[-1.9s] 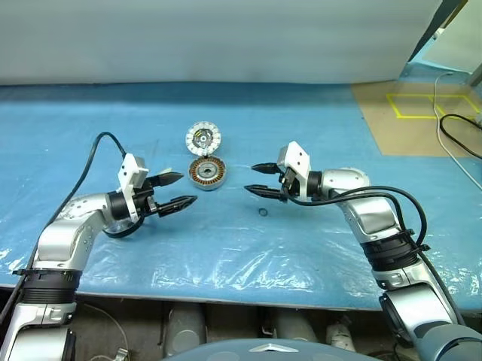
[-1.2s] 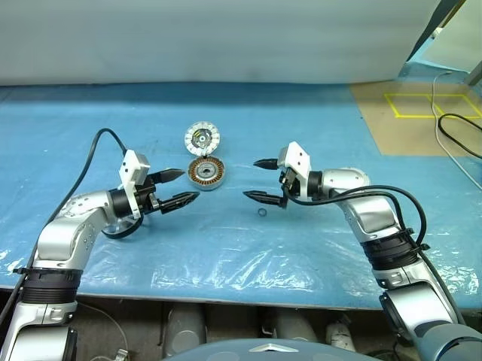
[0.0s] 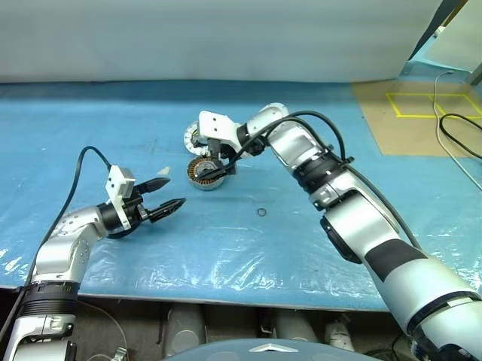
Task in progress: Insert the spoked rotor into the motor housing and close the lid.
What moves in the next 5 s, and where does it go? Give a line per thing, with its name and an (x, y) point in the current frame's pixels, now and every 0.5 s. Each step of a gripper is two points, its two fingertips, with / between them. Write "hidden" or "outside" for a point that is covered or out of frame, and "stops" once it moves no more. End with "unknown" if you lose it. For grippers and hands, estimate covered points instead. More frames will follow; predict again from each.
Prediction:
motor housing with copper coils: (206, 172) (203, 171) (203, 171) (204, 172) (209, 173) (212, 182) (216, 200) (219, 205) (219, 210) (219, 215) (214, 220)
round white lid with circuit board: (203, 138) (200, 137) (200, 137) (200, 137) (200, 139) (200, 150) (205, 167) (214, 172) stops
left gripper: (171, 179)/(186, 199) (173, 180)/(190, 200) (173, 183)/(192, 202) (171, 181)/(192, 200) (175, 179)/(196, 198) (178, 177)/(199, 195) (184, 178)/(202, 198) (188, 180)/(205, 200) (188, 181)/(205, 202) (188, 180)/(204, 201) (192, 177)/(207, 200)
right gripper: (197, 145)/(194, 178) (209, 157)/(213, 186) (210, 164)/(214, 190) (210, 170)/(214, 195) (213, 175)/(217, 192) (216, 185)/(220, 198) (221, 203)/(225, 216) (219, 209)/(223, 223) (218, 216)/(222, 230) (219, 229)/(224, 240) (214, 229)/(219, 241)

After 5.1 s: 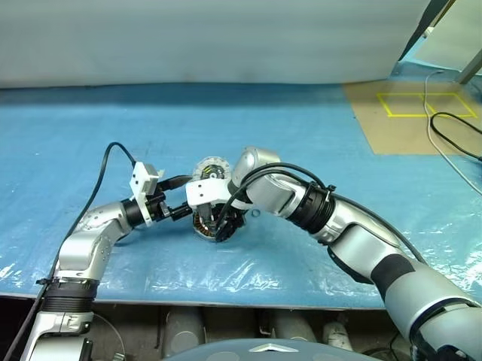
round white lid with circuit board: (212, 175) (221, 175) stops
small metal ring: (256, 213) (258, 214) (261, 214) (261, 214) (261, 214) (261, 214) (261, 214) (261, 214) (266, 208) (242, 199) (229, 201)
left gripper: (193, 177)/(208, 200) (194, 178)/(209, 199) (192, 176)/(208, 198) (196, 183)/(210, 209) (200, 201)/(210, 237) (208, 199)/(217, 238) (215, 198)/(225, 237) (213, 200)/(225, 238) (212, 196)/(224, 233) (209, 193)/(224, 228) (198, 197)/(221, 226)
right gripper: (213, 228)/(217, 241) (217, 201)/(221, 216) (251, 169)/(249, 197) (281, 181)/(268, 202) (274, 198)/(264, 219) (265, 199)/(258, 222) (261, 203)/(255, 225) (259, 209)/(258, 218) (264, 204)/(263, 212) (241, 194)/(240, 204) (227, 196)/(228, 206)

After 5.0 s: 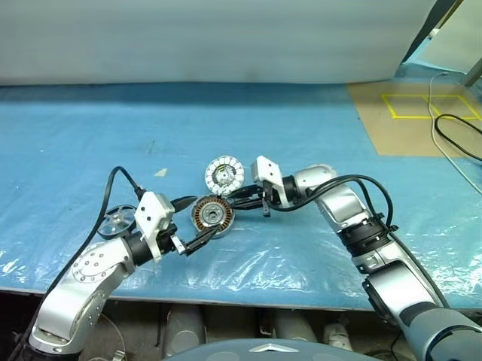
small metal ring: (229, 201) (228, 198) (229, 197) (232, 196) (232, 196) (224, 200) (212, 212) stops
left gripper: (198, 197)/(221, 226) (202, 201)/(226, 226) (202, 213)/(223, 242) (168, 212)/(186, 243) (174, 216)/(193, 247) (181, 218)/(200, 247) (175, 210)/(194, 239) (181, 205)/(200, 235) (180, 208)/(200, 238) (176, 214)/(195, 242) (176, 214)/(195, 241)
right gripper: (227, 196)/(228, 206) (226, 193)/(227, 203) (228, 191)/(229, 201) (231, 190)/(231, 200) (230, 191)/(231, 201) (221, 195)/(223, 205) (210, 208)/(212, 217) stops

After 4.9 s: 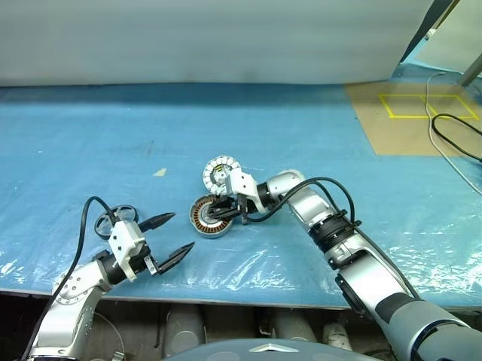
round white lid with circuit board: (224, 175) (224, 175) (224, 175) (224, 175) (224, 175) (225, 175) (227, 175) (230, 175) (231, 175) (234, 175) (235, 174)
spoked rotor with black rim: (117, 222) (117, 222) (117, 222) (117, 222) (117, 222) (117, 222) (119, 221) (122, 219) (122, 219) (125, 217) (127, 216)
left gripper: (176, 214)/(195, 241) (176, 214)/(195, 241) (182, 206)/(201, 235) (186, 200)/(205, 231) (184, 199)/(203, 230) (162, 193)/(185, 219) (98, 181)/(127, 201) (90, 151)/(106, 183) (129, 174)/(122, 207) (129, 188)/(119, 213) (132, 200)/(119, 221)
right gripper: (209, 208)/(210, 217) (206, 202)/(212, 223) (207, 202)/(209, 213) (208, 203)/(208, 207) (207, 201)/(207, 205) (220, 185)/(220, 190) (241, 181)/(241, 184) (246, 188)/(246, 191) (257, 208)/(257, 211) (259, 213)/(259, 216) (262, 216)/(262, 219)

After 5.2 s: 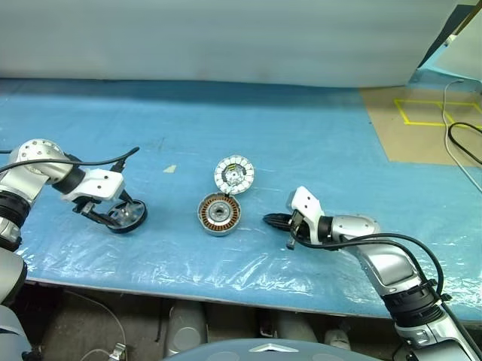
spoked rotor with black rim: (127, 216) (126, 217) (124, 220) (133, 221) (153, 211) (180, 193) (205, 194) (208, 201) (210, 205) stops
left gripper: (134, 204)/(120, 225) (131, 207)/(115, 227) (130, 211)/(115, 230) (135, 212)/(127, 225) (152, 200)/(146, 216) (175, 183)/(175, 200) (201, 185)/(201, 201) (205, 192)/(204, 207) stops
right gripper: (263, 217)/(263, 220) (264, 218)/(264, 221) (265, 217)/(265, 220) (265, 217)/(265, 220) (266, 212)/(266, 215) (267, 205)/(267, 208) (264, 209)/(264, 213) (263, 215)/(263, 218) (264, 219)/(264, 222) (262, 220)/(262, 223) (258, 218)/(258, 221)

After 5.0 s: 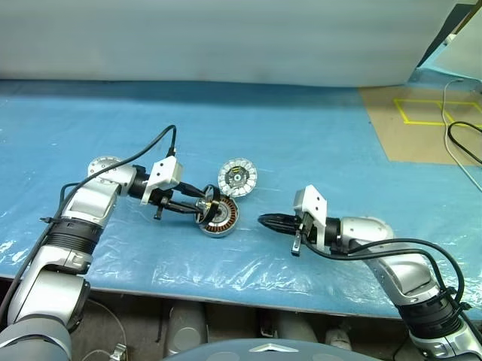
spoked rotor with black rim: (209, 205) (210, 205) (208, 208) (211, 209) (226, 211) stops
left gripper: (206, 196)/(203, 211) (208, 196)/(205, 210) (206, 197)/(202, 212) (207, 196)/(202, 212) (210, 184)/(205, 205) (215, 177)/(212, 199) (223, 166)/(219, 197) (216, 169)/(217, 202) (197, 183)/(207, 213) (193, 187)/(202, 216) (196, 190)/(205, 222)
right gripper: (258, 218)/(258, 221) (260, 217)/(260, 220) (261, 219)/(261, 222) (262, 218)/(262, 221) (260, 218)/(260, 221) (261, 217)/(261, 220) (262, 216)/(262, 219) (262, 209)/(259, 222) (260, 196)/(253, 228) (245, 199)/(244, 235) (233, 194)/(237, 231)

